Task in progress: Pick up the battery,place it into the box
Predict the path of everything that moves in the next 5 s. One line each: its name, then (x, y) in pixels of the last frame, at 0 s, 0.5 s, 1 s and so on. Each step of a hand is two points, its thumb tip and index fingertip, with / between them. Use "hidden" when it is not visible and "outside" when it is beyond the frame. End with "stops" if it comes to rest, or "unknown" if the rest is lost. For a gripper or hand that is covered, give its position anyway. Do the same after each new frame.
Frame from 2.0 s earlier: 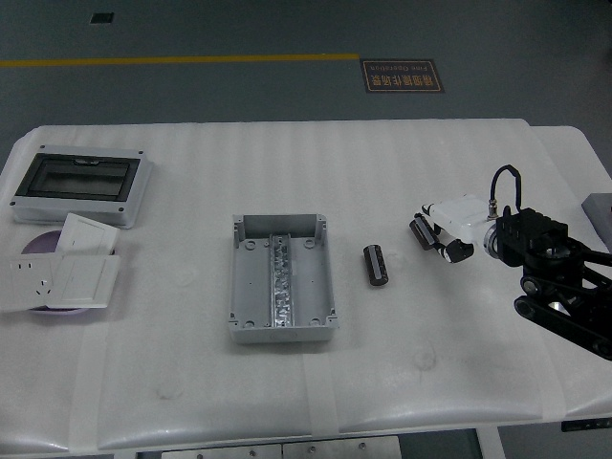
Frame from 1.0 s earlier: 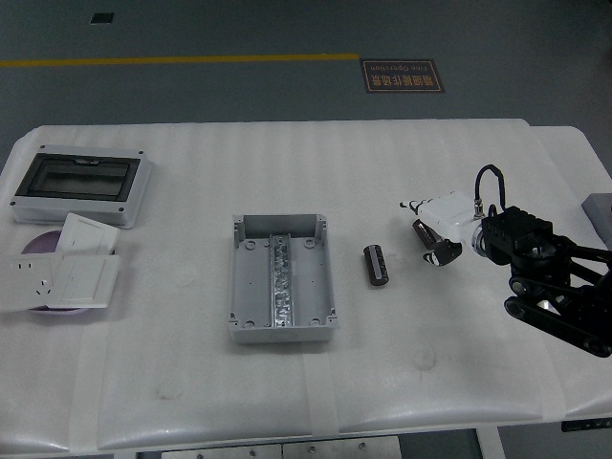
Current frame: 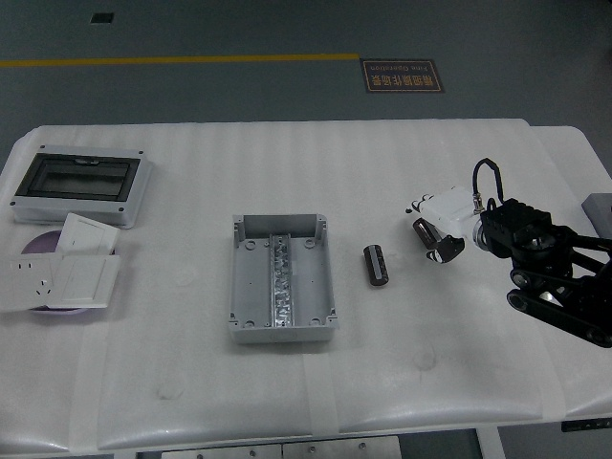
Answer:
dark cylindrical battery: (427, 233) (427, 233) (427, 235) (411, 235) (335, 212) (284, 241) (287, 281) stops
white and black robot hand: (428, 254)/(407, 210) (434, 256)/(412, 213) (429, 257)/(409, 217) (413, 253)/(399, 221) (332, 232)/(322, 194) (281, 259)/(270, 216) (295, 283)/(283, 225) (338, 252)/(328, 202) (371, 273)/(358, 232) (375, 292)/(362, 243) (374, 292)/(362, 245)

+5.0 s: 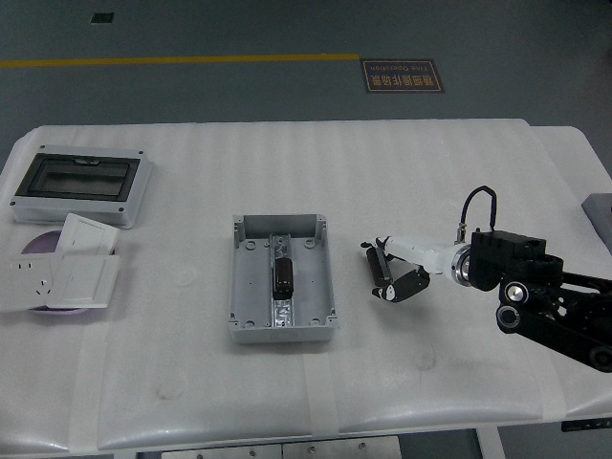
dark cylindrical battery: (380, 266) (378, 266) (378, 268) (359, 246) (300, 216) (282, 250) (262, 267) stops
white and black robot hand: (374, 292)/(362, 245) (377, 286)/(365, 239) (380, 287)/(363, 248) (361, 268)/(346, 225) (296, 240)/(290, 190) (287, 274)/(277, 219) (285, 277)/(278, 216) (325, 230)/(327, 167) (412, 169)/(434, 112) (487, 131)/(526, 85) (532, 115)/(577, 77)

